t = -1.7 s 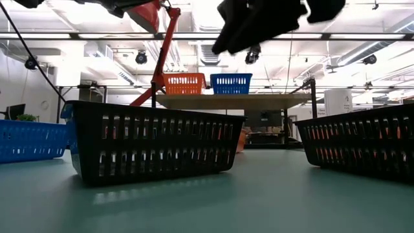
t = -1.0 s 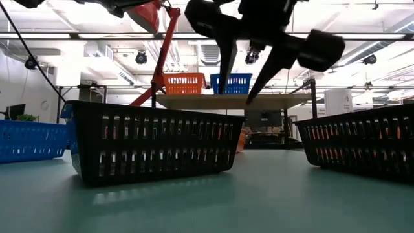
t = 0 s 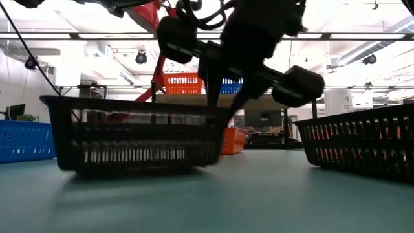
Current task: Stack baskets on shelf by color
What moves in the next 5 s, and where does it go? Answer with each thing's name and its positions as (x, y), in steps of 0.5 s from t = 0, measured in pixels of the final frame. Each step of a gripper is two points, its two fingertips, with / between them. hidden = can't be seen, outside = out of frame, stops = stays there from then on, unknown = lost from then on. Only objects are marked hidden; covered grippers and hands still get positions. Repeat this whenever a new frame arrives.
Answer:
black plastic basket: (136, 135) (187, 79) (232, 29) (249, 23) (279, 54) (278, 74) (274, 81) (273, 85) stops
robot's right gripper: (212, 134)/(207, 132) (197, 57)/(197, 57) (242, 11)/(242, 11) (243, 11)/(243, 11) (276, 49)/(276, 49) (273, 70)/(273, 70) (271, 81)/(271, 81) (268, 81)/(268, 81) (262, 55)/(262, 56) (210, 23)/(209, 24) (258, 34)/(258, 34)

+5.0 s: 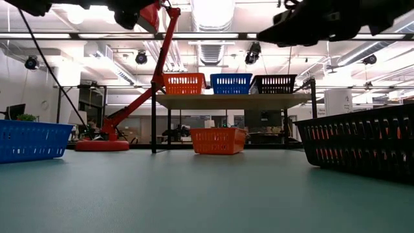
orange plastic basket: (219, 140) (219, 140) (219, 140) (219, 140) (219, 140) (219, 140) (219, 141) (218, 139) (213, 126) (208, 114) (217, 22)
robot's left gripper: outside (188, 44)/(188, 44) (207, 75)/(207, 75) (219, 104)/(219, 104) (214, 112)/(215, 118) (214, 112)/(216, 119) (213, 114)/(215, 120) (220, 129)/(222, 136) (225, 129)/(225, 129) (221, 89)/(221, 89) outside
robot's right gripper: (258, 34)/(258, 34) (270, 22)/(270, 22) (272, 25)/(272, 25) (276, 34)/(276, 34) (276, 37)/(276, 37) (277, 37)/(276, 37) stops

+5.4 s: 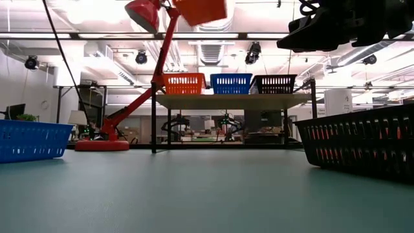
orange plastic basket: (199, 3) (191, 34) (189, 44) (188, 54) (186, 61) (186, 63) (184, 69) (185, 71) stops
robot's left gripper: outside (198, 16)/(198, 16) (200, 36)/(200, 36) (195, 42)/(195, 42) (192, 47)/(192, 47) (192, 49)/(192, 49) (190, 55)/(190, 55) (191, 55)/(191, 56) (190, 50)/(190, 51) stops

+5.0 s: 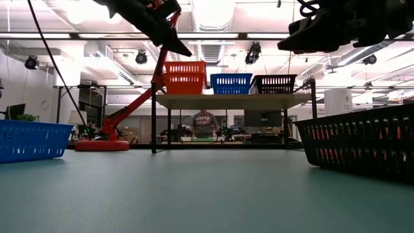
black plastic basket: (370, 142) (370, 142) (370, 142) (370, 142) (370, 142) (370, 142) (370, 142) (370, 142) (370, 142) (366, 137) (343, 83)
robot's left gripper: (191, 50)/(191, 50) (201, 13)/(201, 12) outside outside outside outside outside outside outside outside outside
robot's right gripper: (279, 43)/(279, 43) (280, 45)/(279, 45) (279, 48)/(279, 48) (294, 42)/(294, 42) (289, 33)/(289, 33) (338, 45)/(338, 45) outside outside outside outside (412, 40)/(412, 40)

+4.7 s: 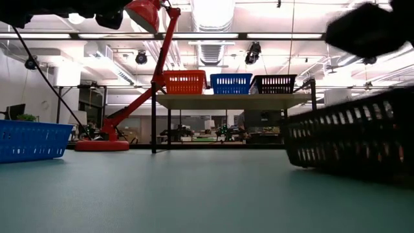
black plastic basket: (364, 133) (330, 49) (290, 16) (287, 8) (284, 25) (281, 41) (278, 58) (275, 63) (272, 68) (272, 71) (272, 72)
robot's right gripper: outside (363, 17)/(363, 17) outside outside outside (281, 19)/(281, 19) (271, 48)/(271, 48) (264, 61)/(264, 61) (263, 66)/(263, 66) (264, 66)/(263, 66) (276, 58)/(276, 58)

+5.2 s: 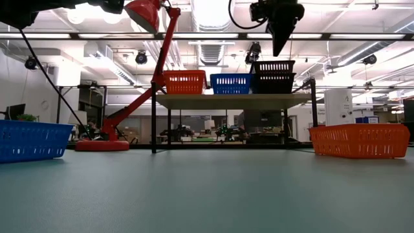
black plastic basket: (272, 73) (273, 77) (273, 81) stops
robot's left gripper: outside outside outside (166, 29)/(166, 27) (147, 100)/(148, 99) (97, 101)/(98, 100) (52, 121)/(59, 119) (14, 111)/(18, 111) (21, 115)/(26, 114) (12, 122)/(17, 124) (20, 118)/(25, 119)
robot's right gripper: (273, 57)/(273, 57) (273, 64)/(273, 64) (245, 42)/(245, 42) (241, 54)/(241, 54) (246, 48)/(246, 48) (267, 71)/(267, 71) (268, 71)/(268, 71) (267, 69)/(267, 69) stops

